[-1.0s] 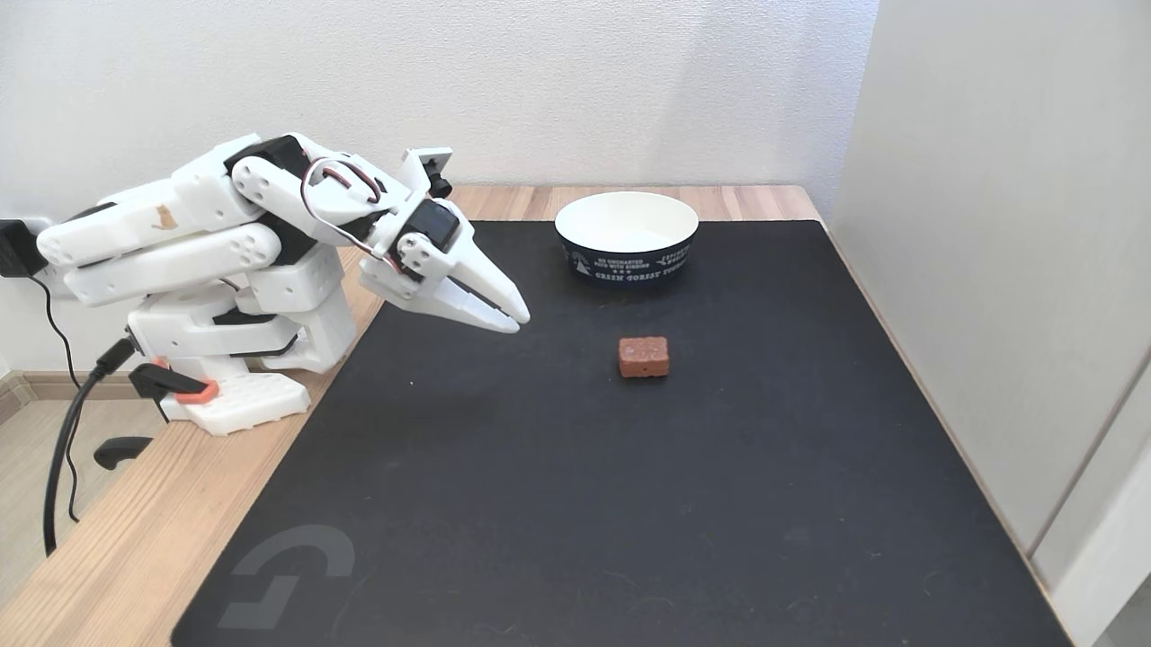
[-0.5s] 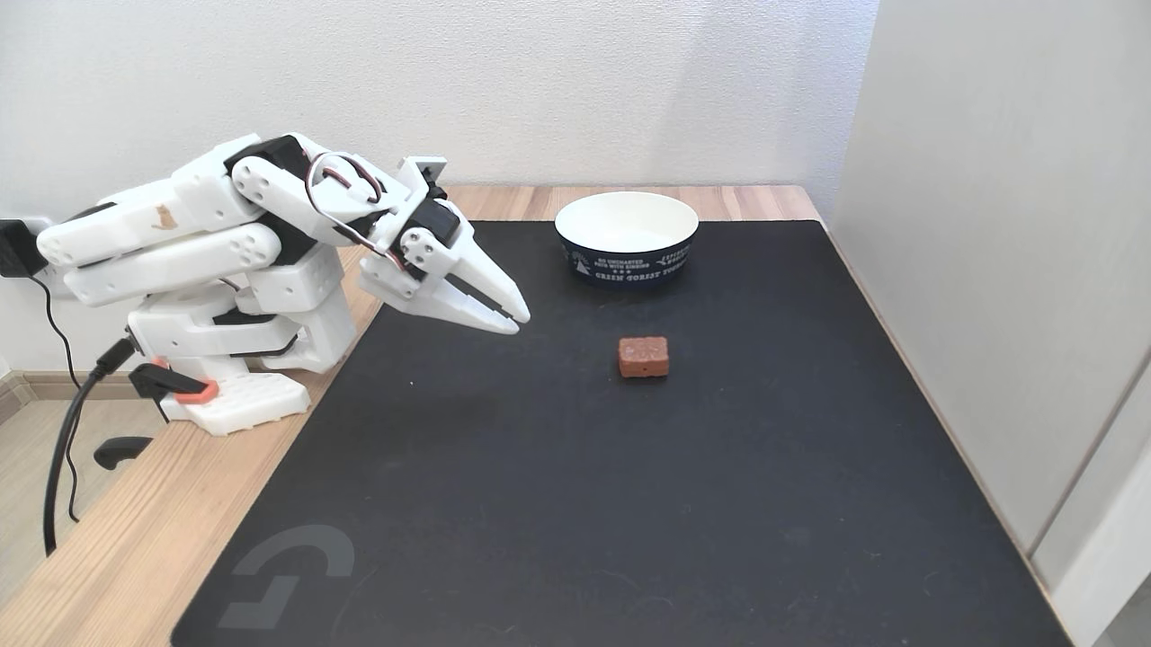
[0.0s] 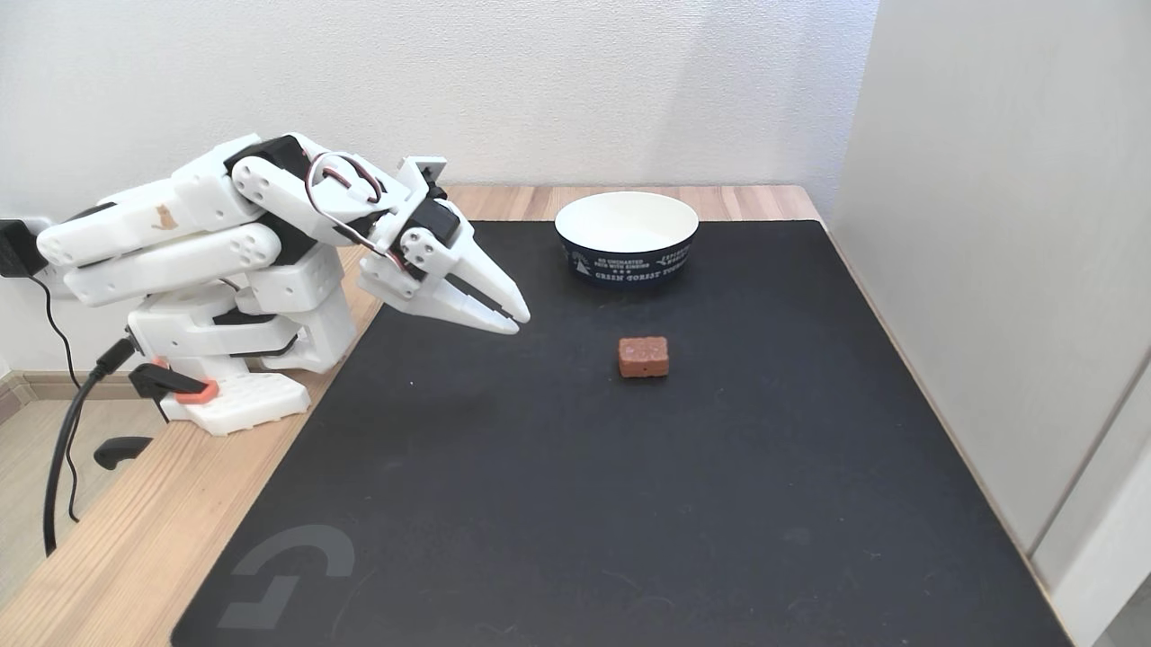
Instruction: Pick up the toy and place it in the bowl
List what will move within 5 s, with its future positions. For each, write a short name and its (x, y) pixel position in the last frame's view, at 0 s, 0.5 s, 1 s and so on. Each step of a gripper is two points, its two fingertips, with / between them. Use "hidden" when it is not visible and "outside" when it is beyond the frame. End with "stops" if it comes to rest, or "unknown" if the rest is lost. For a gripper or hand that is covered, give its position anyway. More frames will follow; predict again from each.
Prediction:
brown toy block: (644, 358) (644, 358) (644, 358) (644, 358) (644, 358) (644, 358) (644, 357) (645, 355) (673, 203) (621, 205) (611, 220)
gripper: (521, 329)/(521, 329) (522, 330)/(526, 325) (520, 329)/(571, 268) (505, 328)/(565, 274) (564, 307)/(649, 289) (574, 347)/(658, 363) (588, 369)/(670, 389) (605, 373)/(622, 376) (671, 211)/(683, 206) (601, 224)/(610, 218) (595, 224)/(641, 194)

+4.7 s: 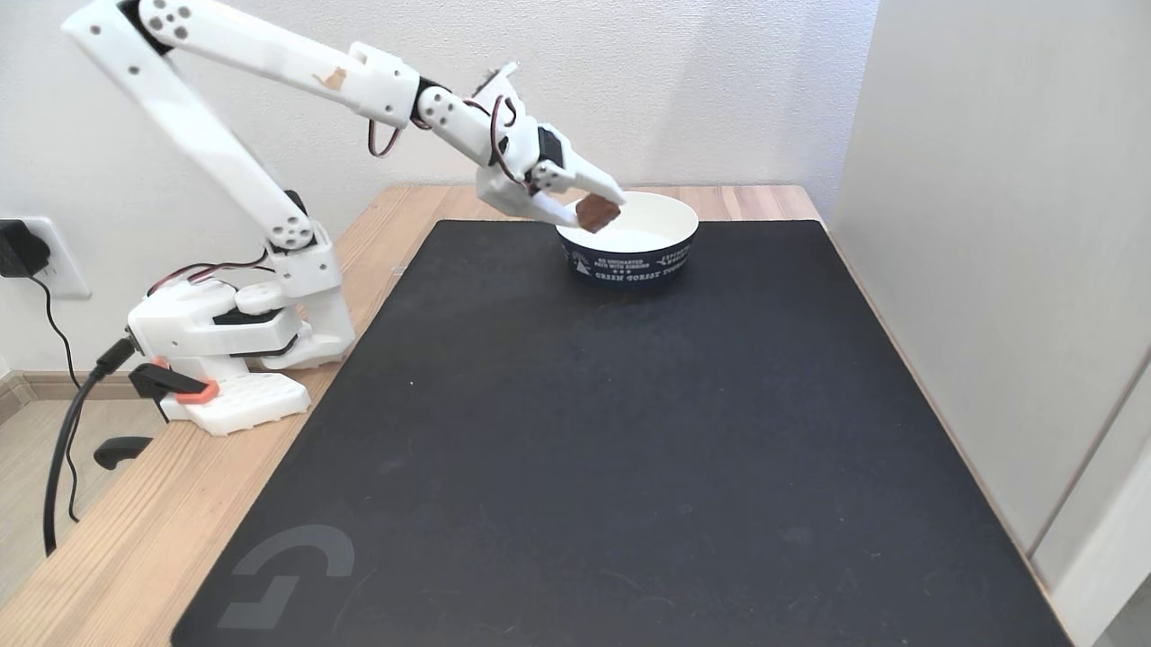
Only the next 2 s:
brown toy block: (597, 212) (620, 225) (638, 235) stops
gripper: (594, 226)/(616, 211) (609, 207)/(655, 174) (578, 227)/(579, 227) (527, 320)/(528, 319) (523, 325)/(523, 324)

